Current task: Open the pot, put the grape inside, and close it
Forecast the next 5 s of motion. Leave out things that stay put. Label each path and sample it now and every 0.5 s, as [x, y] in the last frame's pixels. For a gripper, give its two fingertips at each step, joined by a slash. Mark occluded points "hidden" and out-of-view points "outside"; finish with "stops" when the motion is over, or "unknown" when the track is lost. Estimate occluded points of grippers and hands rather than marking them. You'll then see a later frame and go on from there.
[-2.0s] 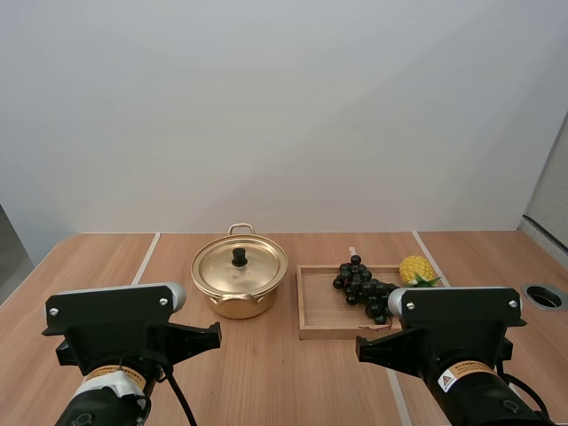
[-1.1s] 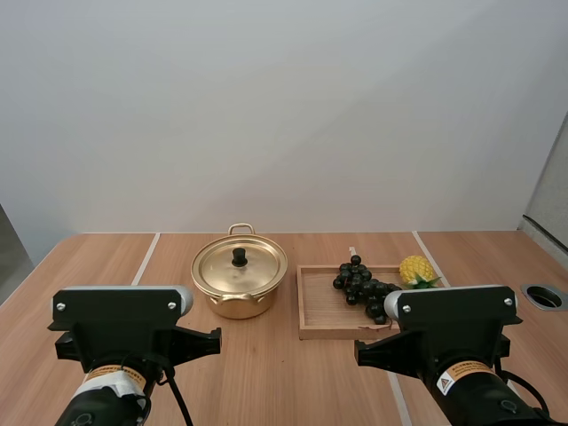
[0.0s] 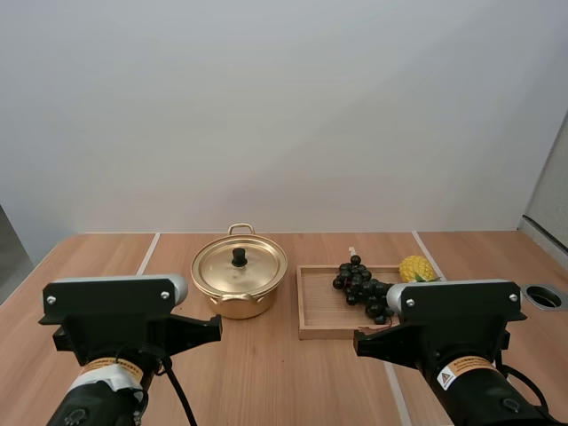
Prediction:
robot's left gripper: [161, 290]/[161, 290] [124, 190]/[124, 190] [87, 132]/[87, 132] [112, 43]/[112, 43] [115, 19]/[126, 20] [82, 24]/[160, 34] [136, 109]/[190, 136] [198, 189]/[230, 217] [211, 202]/[235, 225] [231, 229]/[248, 253] [233, 242]/[250, 265]
robot's right gripper: [404, 305]/[404, 305] [434, 201]/[434, 201] [465, 137]/[465, 137] [445, 36]/[445, 36] outside [404, 6]/[472, 10] [390, 63]/[455, 58] [372, 104]/[431, 98] [371, 115]/[430, 106] [371, 119]/[430, 108] [371, 120]/[429, 110]

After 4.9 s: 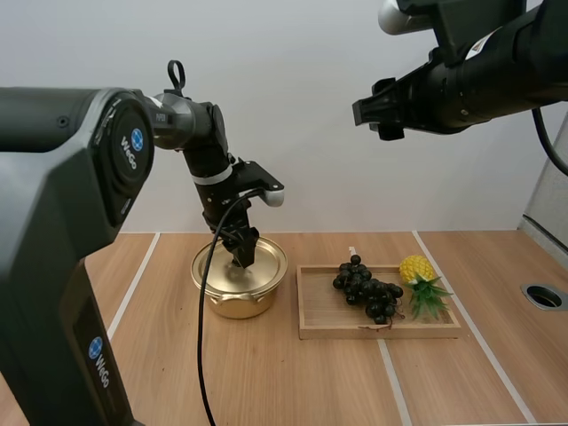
gold pot lid with black knob: [240, 264] [239, 264] [237, 246] [226, 156] [216, 66] hidden hidden hidden hidden hidden hidden
robot's left gripper: [233, 241]/[250, 264] [233, 244]/[250, 266] [238, 250]/[245, 259] [237, 223]/[245, 232] [215, 67]/[231, 79] outside outside outside outside stops
robot's right gripper: [371, 120]/[429, 110] [369, 120]/[427, 110] [365, 119]/[423, 110] [365, 117]/[423, 109] [365, 116]/[423, 106] [361, 147]/[416, 131] [350, 194]/[396, 177] [346, 245]/[380, 227] [348, 271]/[378, 253] [347, 286]/[375, 268] [346, 303]/[373, 287]

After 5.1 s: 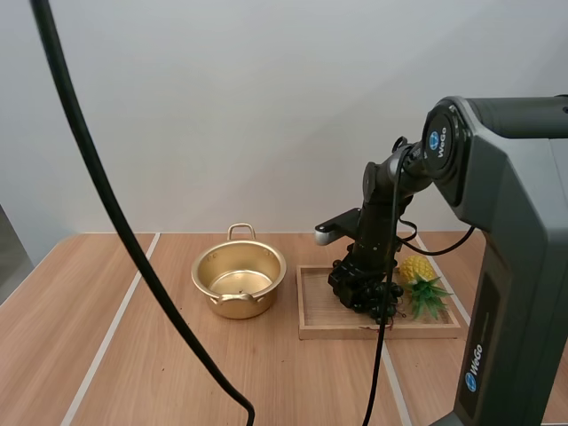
bunch of dark grapes: [367, 289] [372, 279] [378, 239] [354, 187] [278, 174] [226, 207] [224, 240] [231, 262] [248, 261] [242, 271] [241, 274]
robot's right gripper: [346, 303]/[372, 286] [353, 300]/[370, 289] [359, 243]/[378, 232] [346, 189]/[366, 177] [246, 173]/[266, 160] [202, 216]/[220, 203] [206, 249]/[222, 236] [217, 271]/[231, 257] [236, 269]/[250, 256] [231, 286]/[245, 274] [231, 291]/[245, 279]

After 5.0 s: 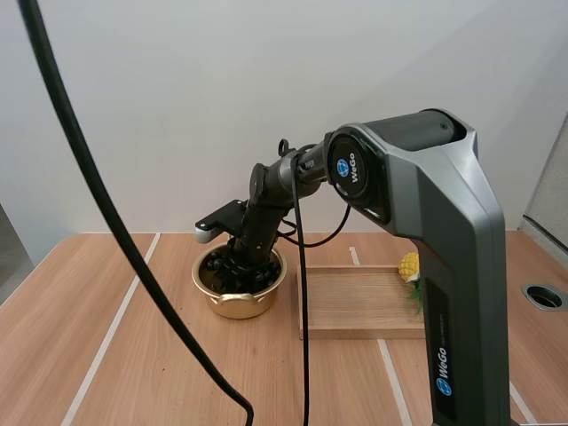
robot's left gripper: outside outside outside outside outside outside outside outside outside outside [200, 87]/[215, 100]
robot's right gripper: [231, 291]/[245, 279] [224, 299]/[248, 279] [221, 260]/[246, 238] [229, 208]/[259, 182] [264, 170]/[301, 136] [310, 134]/[356, 89] [347, 222]/[394, 172] [390, 214]/[390, 213] stops

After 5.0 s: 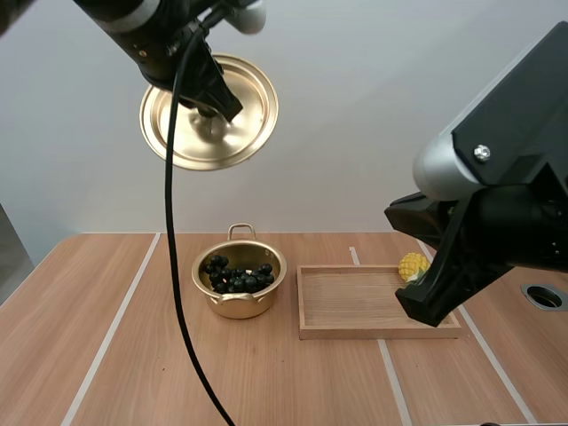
gold pot lid with black knob: [209, 112] [228, 185] [233, 223] [236, 261] [240, 262] [240, 258] [239, 261] stops
robot's left gripper: [200, 87]/[215, 100] [225, 164]/[235, 175] [234, 208]/[242, 217] [236, 245]/[244, 253] [240, 246]/[246, 255] [239, 242]/[246, 251] [236, 240]/[243, 248] [238, 252]/[244, 260] [236, 251]/[247, 264] [231, 224]/[253, 244] [207, 112]/[239, 141]

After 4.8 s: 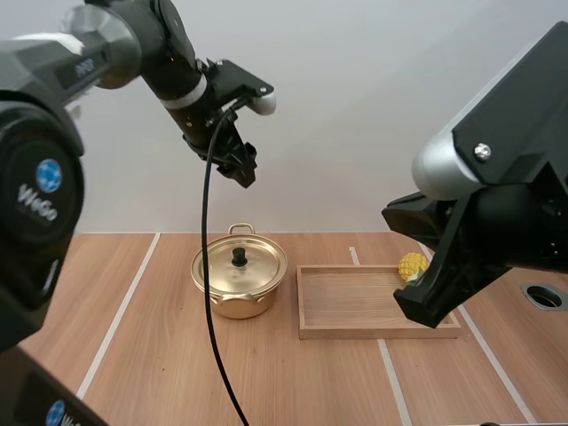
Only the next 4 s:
robot's left gripper: [223, 156]/[250, 180] [170, 53]/[218, 92] outside [77, 39]/[77, 39] [55, 138]/[55, 138] [119, 218]/[119, 218] [147, 266]/[147, 266] [156, 288]/[156, 288] [156, 304]/[156, 304]
robot's right gripper: [387, 214]/[387, 214] [387, 214]/[387, 214] [388, 214]/[388, 214] [431, 204]/[431, 204] [483, 172]/[483, 172] [433, 211]/[433, 211] [402, 295]/[402, 295] [395, 315]/[395, 315] [396, 315]/[396, 315]

